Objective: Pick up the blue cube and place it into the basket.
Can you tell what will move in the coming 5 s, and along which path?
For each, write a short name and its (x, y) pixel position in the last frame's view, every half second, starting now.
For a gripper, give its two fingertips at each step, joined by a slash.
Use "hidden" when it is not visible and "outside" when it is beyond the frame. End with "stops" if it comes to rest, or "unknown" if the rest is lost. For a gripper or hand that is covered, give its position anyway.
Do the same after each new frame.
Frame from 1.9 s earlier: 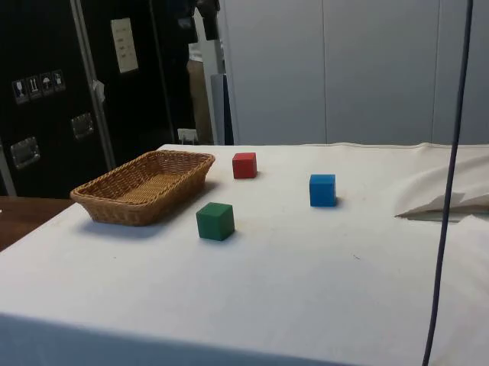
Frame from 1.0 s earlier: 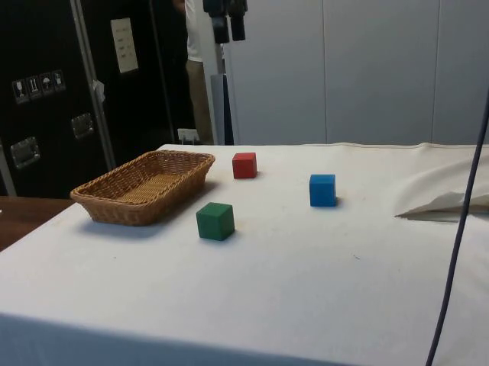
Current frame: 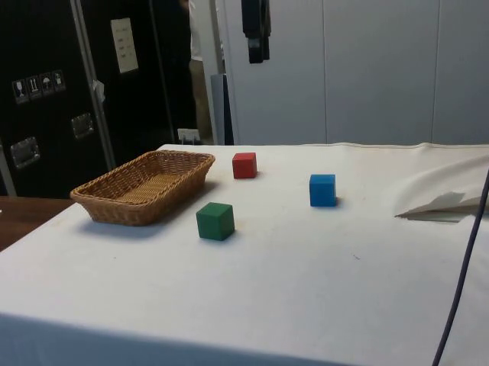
black robot gripper: (256, 62)/(264, 58) (273, 74)/(278, 67) (287, 88)/(290, 79) (300, 107)/(301, 97) (313, 125)/(315, 113) (319, 132)/(321, 120) (322, 142)/(325, 130) (322, 152)/(325, 141) (322, 163)/(325, 150) (320, 173)/(325, 160) (319, 185)/(324, 170)

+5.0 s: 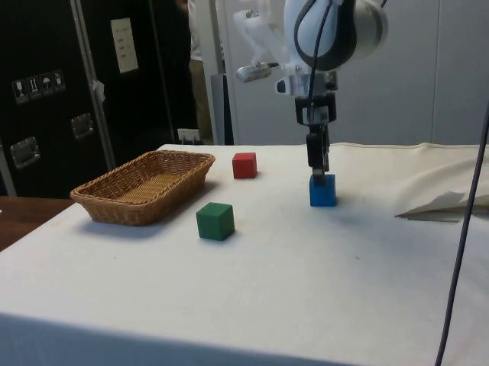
blue cube: (322, 190) (322, 190) (322, 190) (322, 192) (312, 181) (294, 160) (274, 146) (252, 138) (231, 131) (210, 126) (192, 124)
black robot gripper: (319, 185)/(324, 170) (318, 194)/(323, 179) (316, 204)/(322, 188) (318, 205)/(321, 192) (309, 194)/(313, 183) (290, 172)/(296, 162) (269, 157)/(276, 149) (247, 150)/(255, 142) (226, 142)/(234, 135) (205, 137)/(214, 130) (186, 134)/(196, 128)

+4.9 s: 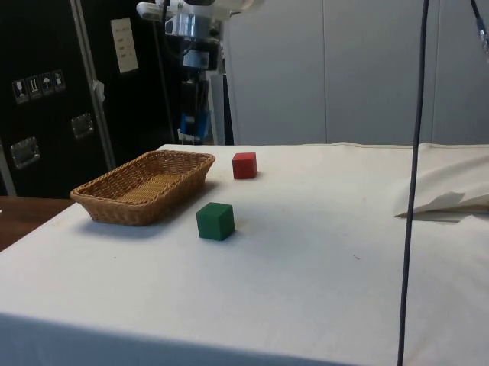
blue cube: (195, 124) (178, 127) (168, 140) (159, 152) (151, 166) (150, 177) (146, 184) stops
black robot gripper: (189, 134)/(199, 128) (172, 137)/(182, 131) (162, 150)/(172, 143) (153, 163)/(163, 156) (145, 178)/(155, 168) (143, 188)/(154, 179) (140, 184)/(155, 171) (142, 166)/(156, 156) (150, 148)/(165, 139) (160, 132)/(173, 125) (172, 118)/(184, 111)

